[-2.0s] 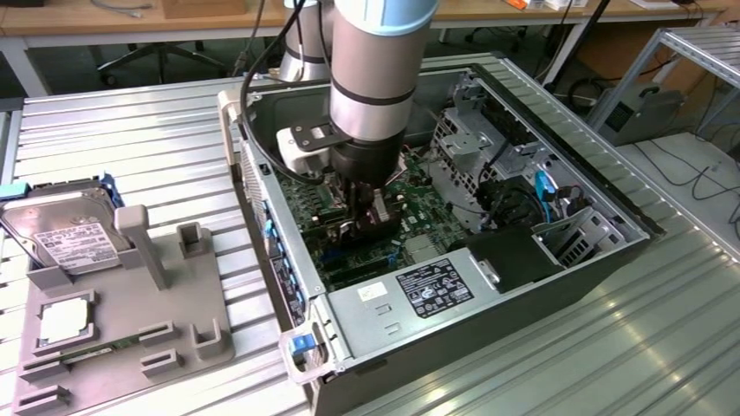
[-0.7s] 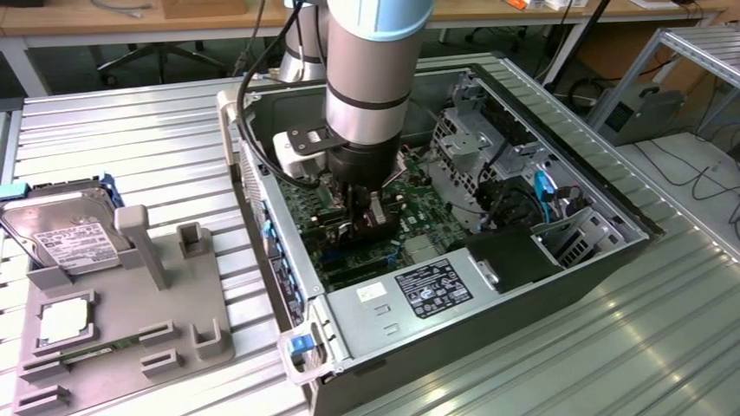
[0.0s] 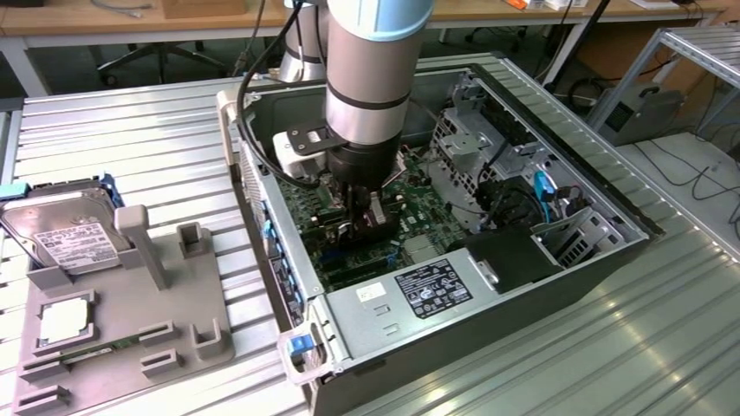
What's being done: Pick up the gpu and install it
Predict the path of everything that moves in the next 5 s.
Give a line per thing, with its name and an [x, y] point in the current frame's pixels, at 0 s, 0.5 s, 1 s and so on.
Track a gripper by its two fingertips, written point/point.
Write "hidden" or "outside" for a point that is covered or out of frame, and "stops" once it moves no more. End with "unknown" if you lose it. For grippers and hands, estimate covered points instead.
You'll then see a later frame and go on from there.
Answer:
black robot gripper: [353, 236]/[350, 229] [353, 238]/[350, 228] [353, 238]/[348, 224] [355, 230]/[349, 211] [356, 222]/[349, 202] [356, 218]/[349, 197] [356, 217]/[349, 196] [351, 218]/[345, 197] [354, 217]/[348, 196] [363, 214]/[356, 193] [363, 212]/[357, 193]

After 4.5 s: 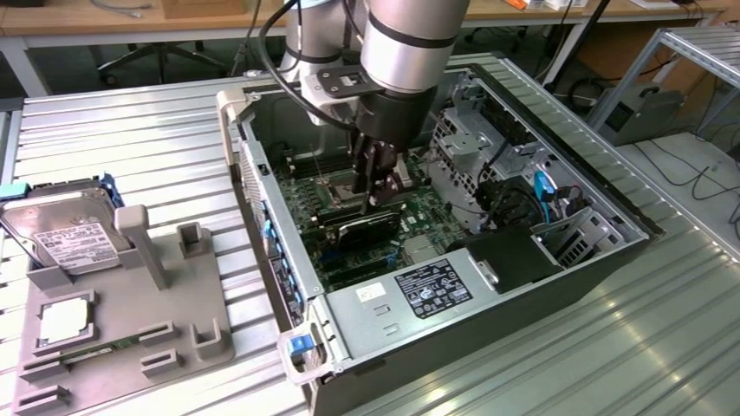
black robot gripper: [363, 214]/[356, 193] [363, 212]/[357, 193] [363, 210]/[358, 194] [363, 207]/[359, 194] [362, 206]/[359, 195] [360, 206]/[357, 197] [357, 206]/[355, 199] [354, 210]/[352, 204] [350, 215]/[349, 209] [347, 220]/[346, 214] [346, 222]/[345, 217]

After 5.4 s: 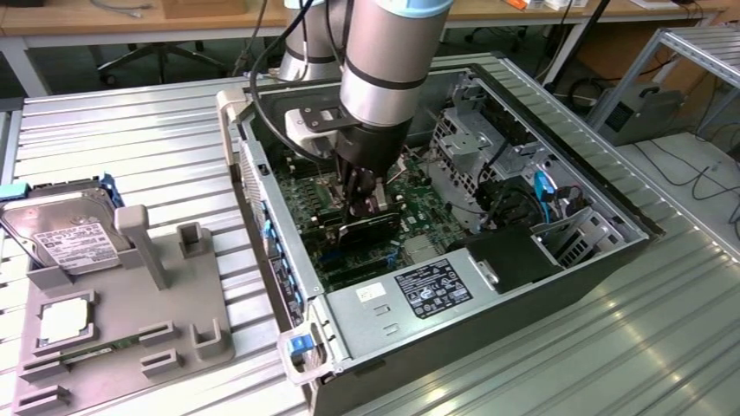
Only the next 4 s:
black robot gripper: [346, 223]/[345, 217] [346, 223]/[345, 217] [346, 223]/[345, 217] [346, 222]/[345, 216] [346, 218]/[345, 212] [347, 213]/[346, 207] [350, 208]/[349, 202] [353, 203]/[352, 197] [357, 197]/[356, 192]

